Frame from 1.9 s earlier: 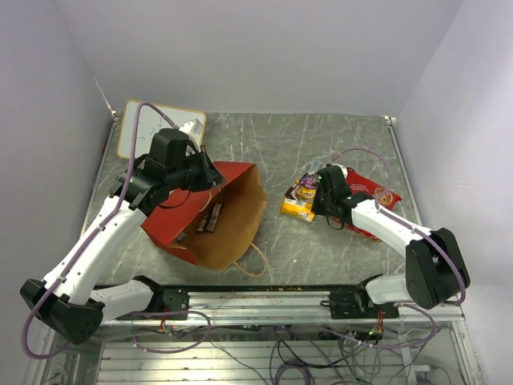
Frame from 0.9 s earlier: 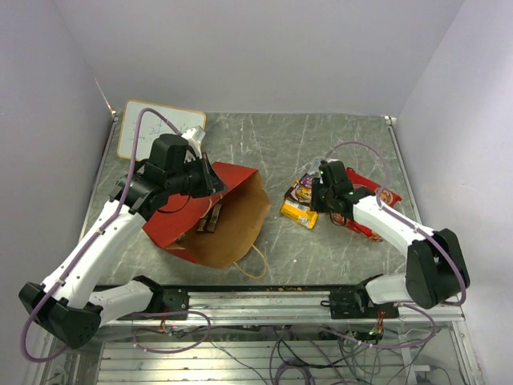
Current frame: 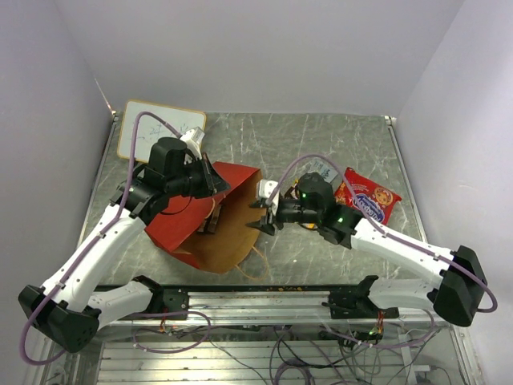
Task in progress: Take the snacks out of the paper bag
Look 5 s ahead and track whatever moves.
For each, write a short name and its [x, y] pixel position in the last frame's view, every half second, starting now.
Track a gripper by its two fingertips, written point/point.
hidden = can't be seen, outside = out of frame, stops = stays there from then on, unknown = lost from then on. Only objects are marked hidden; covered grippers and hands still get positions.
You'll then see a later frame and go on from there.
red paper bag: [206, 217] [207, 218] [208, 220] [208, 221] [208, 220] [210, 211] [211, 205] [211, 204] [211, 204] [212, 203] [214, 201]
robot's left gripper: [229, 186]/[229, 186] [230, 185]/[230, 185] [235, 181]/[235, 181] [232, 179]/[232, 179] [236, 179]/[236, 179] [239, 179]/[239, 179] [237, 180]/[237, 180] [229, 177]/[229, 177] [229, 176]/[229, 176] [232, 175]/[232, 175] [233, 179]/[233, 179]
robot's right gripper: [246, 223]/[248, 206] [234, 226]/[231, 208] [234, 232]/[226, 216] [223, 243]/[212, 227] [217, 243]/[207, 227] [210, 227]/[204, 213] [204, 212]/[203, 211] [206, 213]/[205, 212] [209, 213]/[206, 207] [208, 218]/[202, 204] [196, 211]/[194, 194]

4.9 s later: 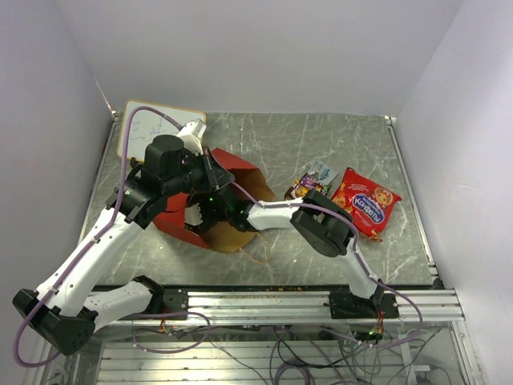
red paper bag: [213, 201] [215, 200] [215, 200] [219, 201] [227, 205] [230, 206] [230, 205] [229, 204] [228, 202] stops
robot's left gripper: [234, 177]/[234, 177] [230, 181]/[230, 181] [227, 182]/[227, 182] [226, 181]/[226, 181] [225, 179]/[225, 179] [225, 179]/[225, 179] [220, 176]/[220, 176] [220, 174]/[220, 174] [222, 174]/[222, 174] stops
robot's right gripper: [197, 216]/[194, 198] [201, 201]/[201, 196] [201, 198]/[201, 197] [207, 205]/[206, 204] [210, 212]/[210, 211] [218, 214]/[218, 213] [220, 211]/[219, 210] [218, 200]/[218, 199] [221, 188]/[221, 187] [221, 183]/[221, 182] [232, 171]/[232, 170]

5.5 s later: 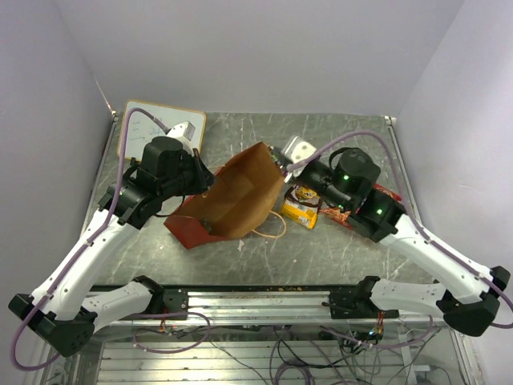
red paper bag: [227, 197] [224, 199] [219, 192] [227, 215] [228, 207] [226, 210] [227, 203] [223, 205] [216, 208] [215, 209] [222, 204]
brown snack wrapper: [277, 160] hidden hidden [303, 194] [304, 197] [308, 197] stops
silver snack packet: [205, 226] [200, 228] hidden hidden hidden hidden hidden hidden hidden [182, 207] hidden
robot's left gripper: [216, 178]/[216, 178] [202, 163]/[202, 163] [233, 164]/[233, 164] [230, 207]/[230, 207] [226, 197]/[226, 197] [229, 196]/[229, 196] [227, 195]/[227, 195] [224, 188]/[224, 188] [217, 186]/[217, 186] [223, 180]/[223, 180] [234, 175]/[234, 175]
robot's right gripper: [272, 149]/[273, 148] [328, 141]/[330, 141] [330, 169]/[331, 169] [310, 178]/[311, 177] [301, 185]/[302, 185] [292, 171]/[294, 170] [284, 165]/[295, 162] [244, 201]/[251, 186] [222, 237]/[220, 215] [208, 238]/[204, 218] [209, 228]/[215, 212]

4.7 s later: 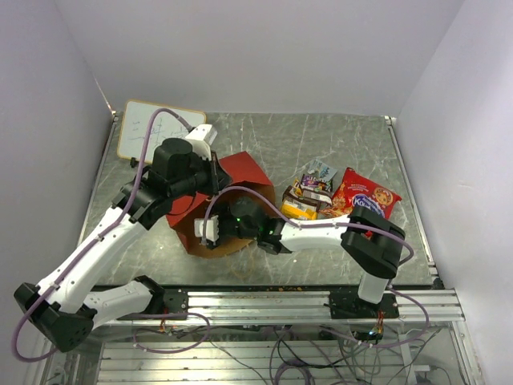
red paper bag: [221, 205] [222, 203] [224, 198] [225, 198] [222, 201] [221, 200] [225, 195] [215, 198] [208, 208] [213, 204] [213, 201]
silver snack packet: hidden hidden hidden hidden hidden hidden hidden [204, 205] [219, 192] [256, 154] [286, 134]
robot's left gripper: [232, 179]/[232, 179] [233, 172]/[233, 172] [242, 160]/[242, 160] [249, 169]/[249, 169] [252, 172]/[252, 172] [252, 175]/[252, 175] [228, 173]/[228, 173] [218, 166]/[218, 166] [215, 165]/[215, 165] [222, 158]/[222, 158] [228, 144]/[228, 144]
robot's right gripper: [203, 229]/[203, 210] [210, 220]/[220, 212] [199, 217]/[211, 218] [190, 214]/[202, 217] [175, 214]/[193, 213] [168, 208]/[172, 208] [190, 202]/[191, 202] [208, 205]/[209, 205] [223, 187]/[224, 186] [266, 159]/[267, 158] [312, 127]/[314, 127]

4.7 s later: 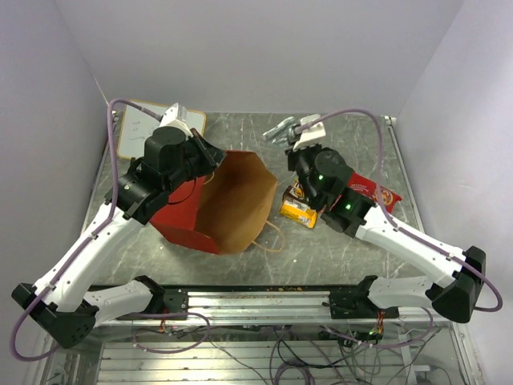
red paper bag: [215, 203] [211, 198] [208, 194] [201, 195] [198, 197] stops
silver snack packet: [281, 131] [290, 138] [300, 145] [291, 155] [289, 165] [299, 176] [312, 176] [314, 178] [316, 175] stops
robot's left gripper: [225, 152]/[225, 152] [223, 136]/[223, 136] [193, 175]/[193, 175] [178, 203]/[178, 203] [165, 217]/[168, 213] [146, 210]/[164, 188] [120, 185]/[146, 164] [116, 150]/[151, 138] [140, 142]/[174, 133] [158, 135]/[187, 123] [133, 129]/[156, 114]
robot's right gripper: [290, 135]/[292, 134] [318, 127]/[320, 127] [319, 142]/[321, 142] [299, 155]/[301, 154] [295, 164]/[297, 164] [306, 176]/[308, 176] [322, 177]/[323, 177] [319, 183]/[325, 184] [320, 179]/[349, 182] [368, 139]/[405, 146] [386, 141]/[424, 147]

